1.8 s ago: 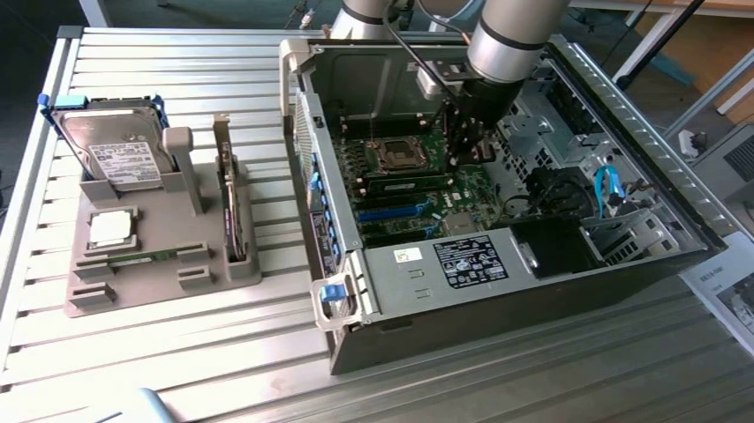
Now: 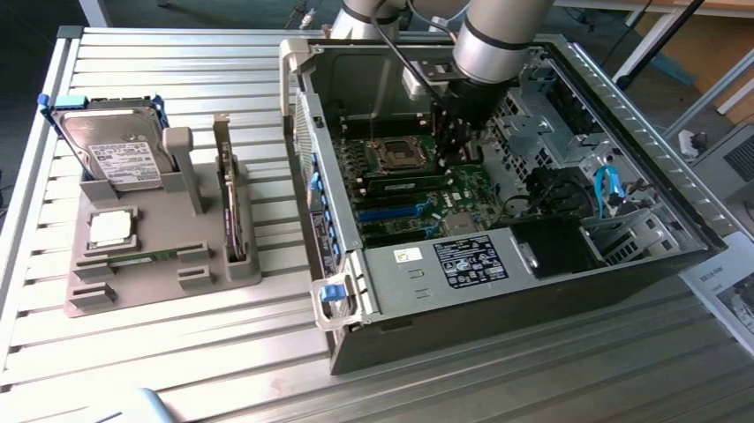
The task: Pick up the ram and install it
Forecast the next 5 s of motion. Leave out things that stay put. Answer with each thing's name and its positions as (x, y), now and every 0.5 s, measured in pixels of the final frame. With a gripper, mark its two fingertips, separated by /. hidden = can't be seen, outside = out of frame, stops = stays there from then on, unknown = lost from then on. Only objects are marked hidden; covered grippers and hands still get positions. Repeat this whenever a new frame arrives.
black robot gripper: (439, 169)/(439, 165) (435, 170)/(435, 165) (429, 171)/(429, 166) (422, 171)/(422, 167) (420, 171)/(420, 166) (418, 170)/(418, 166) (417, 170)/(417, 166) (416, 172)/(416, 167) stops

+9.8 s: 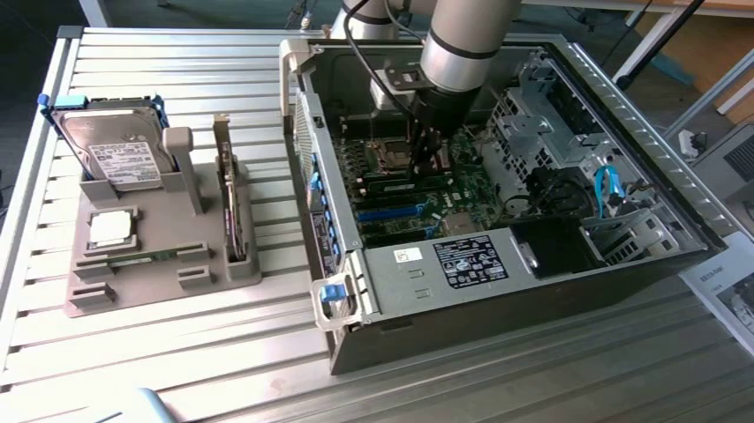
black robot gripper: (412, 180)/(412, 175) (413, 178)/(413, 173) (414, 175)/(414, 171) (415, 174)/(415, 169) (413, 174)/(413, 169) (410, 174)/(410, 169) (403, 174)/(403, 169) (392, 175)/(392, 171) (382, 177)/(382, 172) (376, 177)/(376, 173) (373, 177)/(373, 173)

